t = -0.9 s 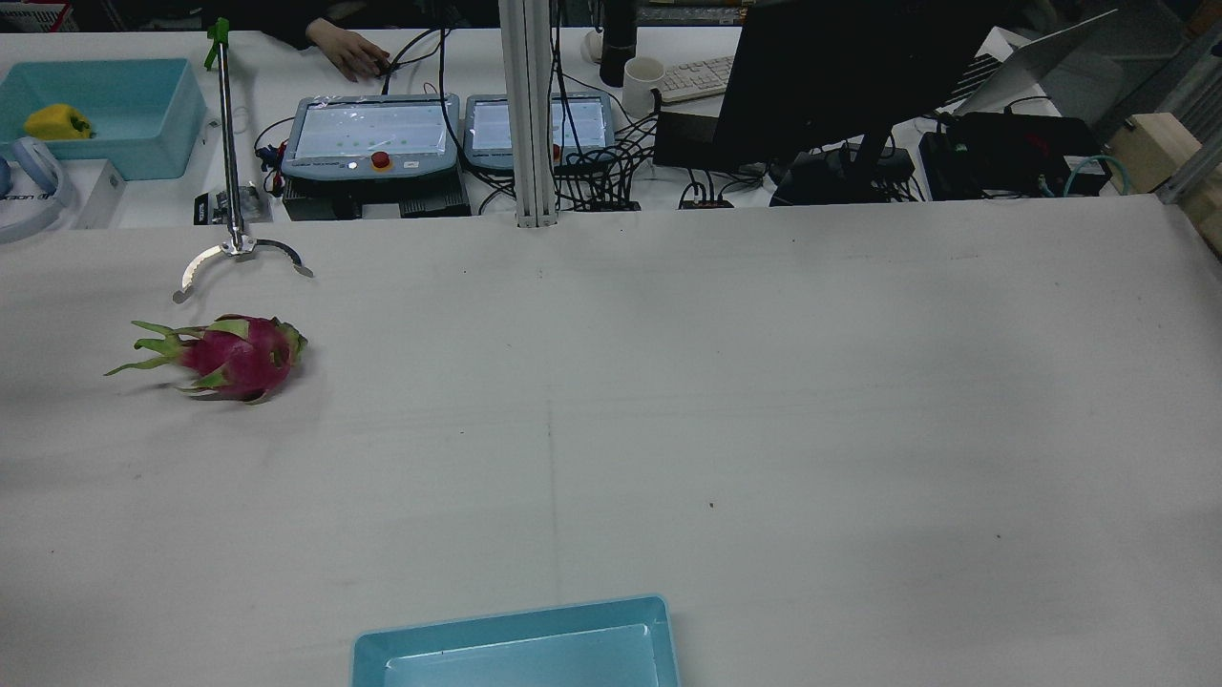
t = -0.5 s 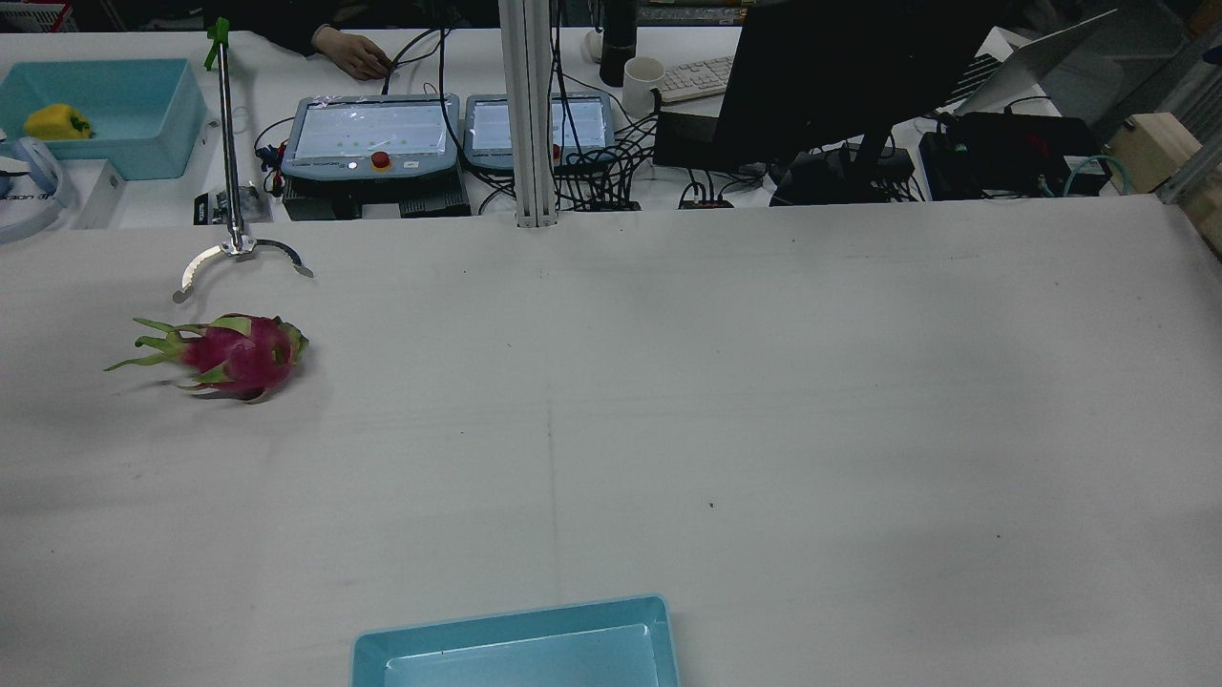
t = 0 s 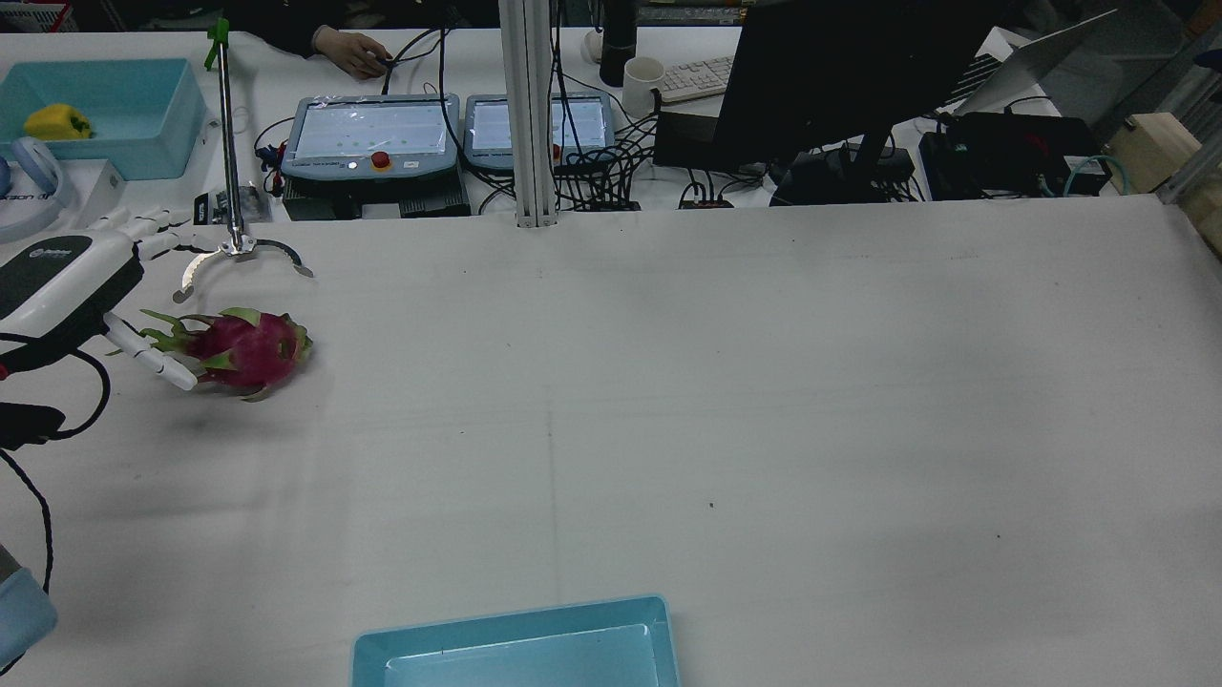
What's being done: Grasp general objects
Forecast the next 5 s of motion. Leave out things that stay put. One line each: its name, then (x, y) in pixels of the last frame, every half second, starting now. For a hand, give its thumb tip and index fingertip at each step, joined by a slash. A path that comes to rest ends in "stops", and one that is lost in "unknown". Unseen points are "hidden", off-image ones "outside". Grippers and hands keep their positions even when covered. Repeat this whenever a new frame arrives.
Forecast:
pink dragon fruit: (242, 351) (242, 351) (245, 351) (248, 351) (247, 350) (246, 349) (246, 347) (249, 347) (279, 341) (325, 397) (353, 446)
white five-fingered robot hand: (193, 385)/(214, 248) (250, 410)/(260, 288) (257, 406)/(269, 285) (273, 394)/(283, 280) (271, 389)/(277, 277) (265, 391)/(273, 277) (260, 401)/(252, 299) (261, 402)/(253, 301) (288, 389)/(291, 293) (322, 453)/(355, 347) (338, 510)/(399, 395)

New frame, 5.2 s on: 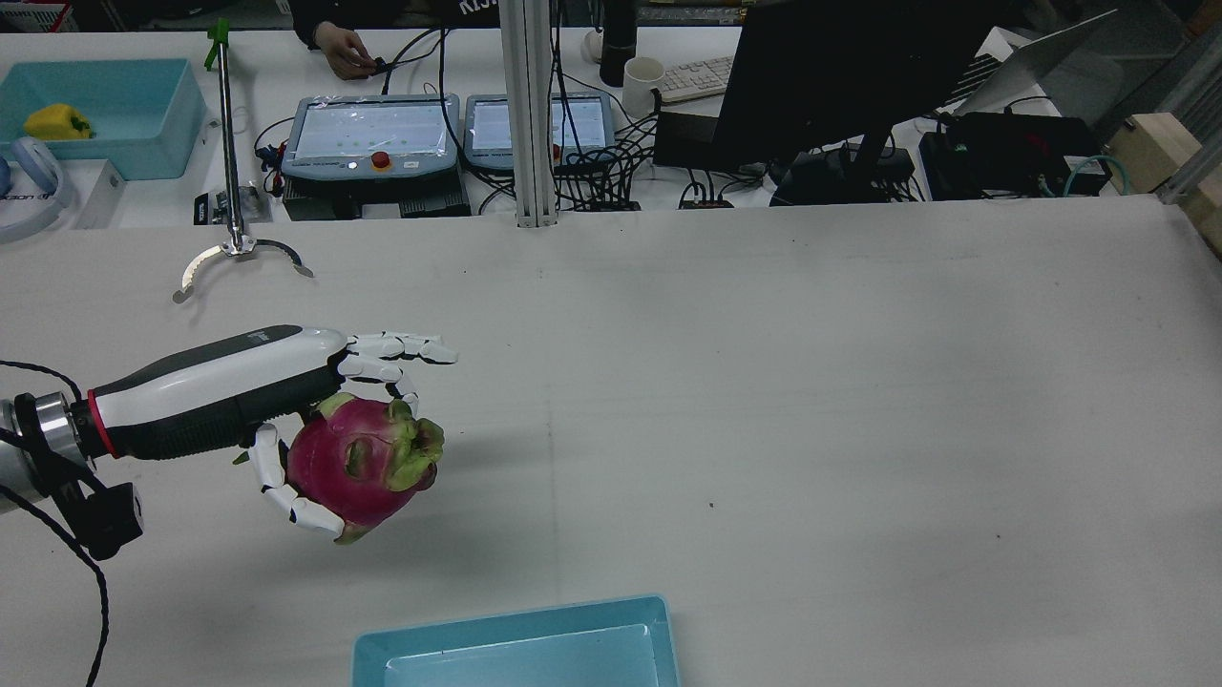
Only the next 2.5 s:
pink dragon fruit: (359, 464) (454, 550) (518, 607) (581, 664) (579, 684) (560, 685)
white five-fingered robot hand: (340, 531)/(412, 412) (433, 626)/(506, 492) (479, 654)/(569, 555) (525, 681)/(633, 617) (519, 685)/(635, 652) (500, 685)/(661, 638)

